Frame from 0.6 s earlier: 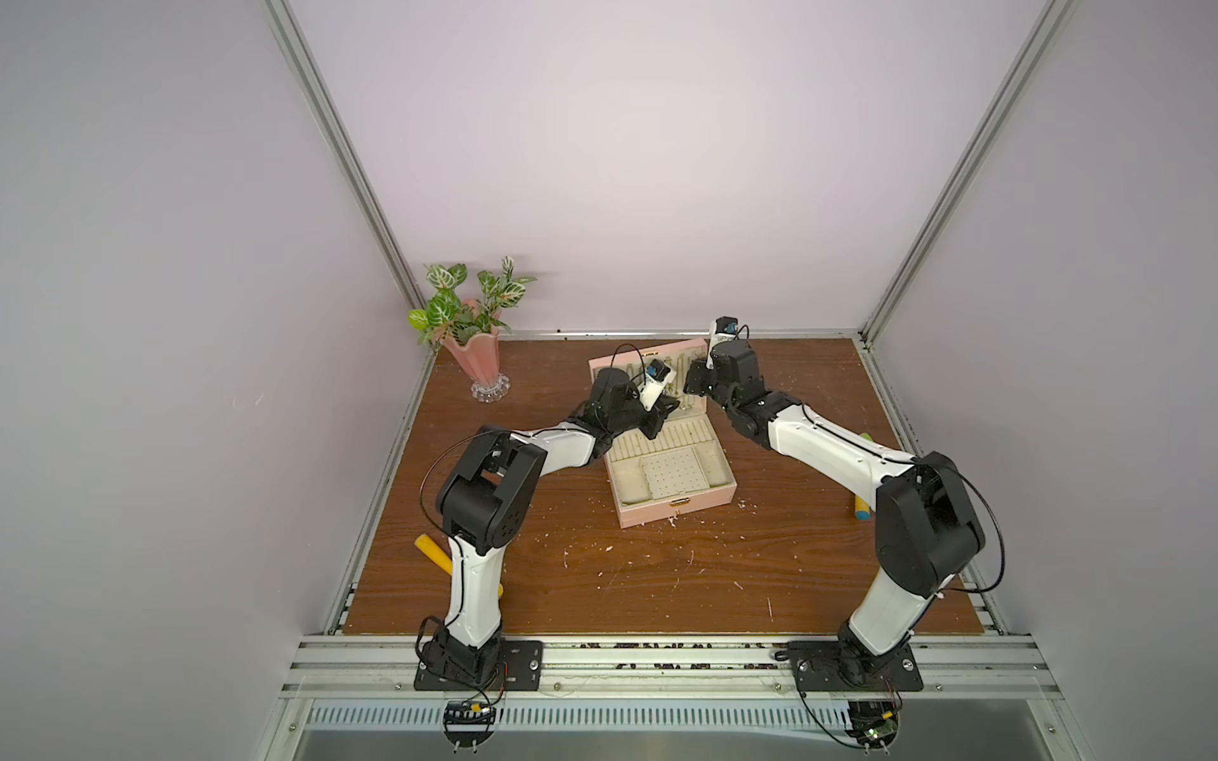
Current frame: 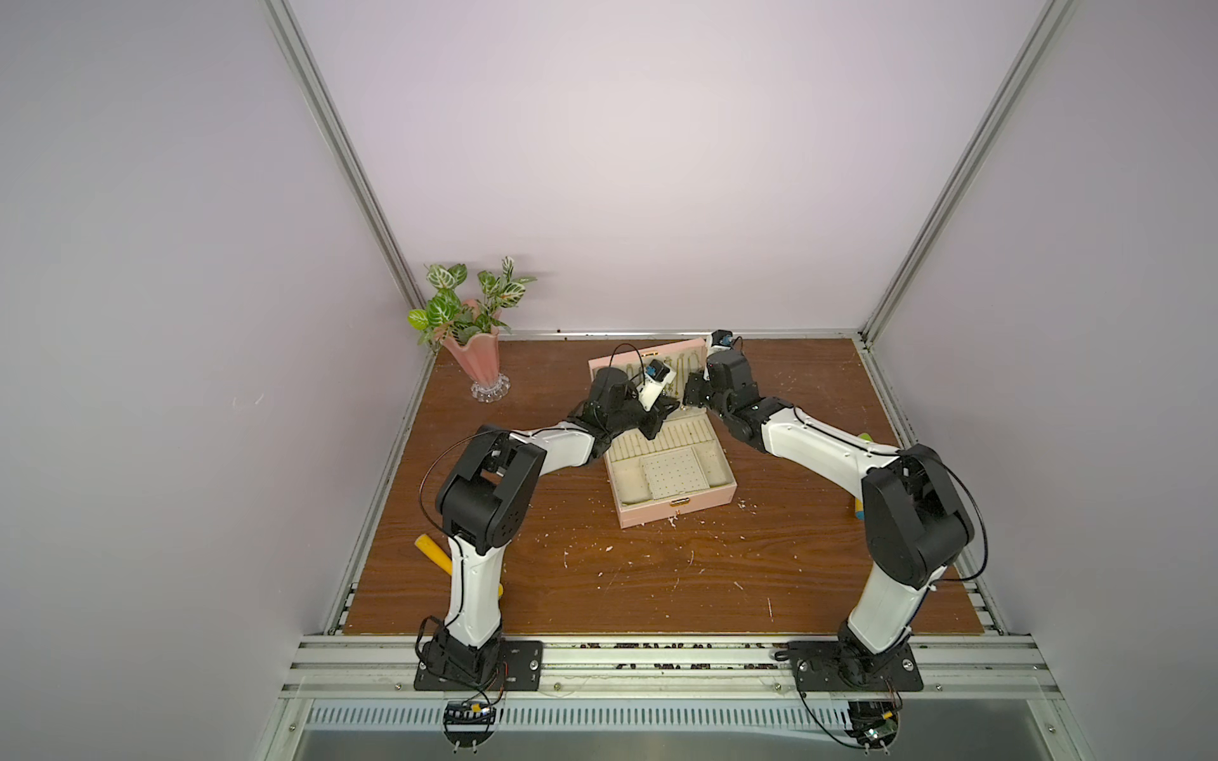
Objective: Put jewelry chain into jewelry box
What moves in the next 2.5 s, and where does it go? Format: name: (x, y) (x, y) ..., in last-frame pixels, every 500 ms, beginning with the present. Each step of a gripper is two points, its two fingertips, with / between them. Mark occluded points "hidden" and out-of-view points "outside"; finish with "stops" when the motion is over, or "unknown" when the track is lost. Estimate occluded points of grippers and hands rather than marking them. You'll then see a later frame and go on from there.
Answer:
robot's left gripper: (678, 404)/(679, 404) (677, 399)/(680, 403) (676, 387)/(689, 403) (604, 404)/(639, 427) (487, 440)/(533, 437) (485, 444)/(530, 442)
robot's right gripper: (694, 375)/(694, 375) (697, 385)/(709, 386) (741, 402)/(769, 405) (808, 426)/(851, 439) (803, 446)/(849, 451) (779, 441)/(824, 437)

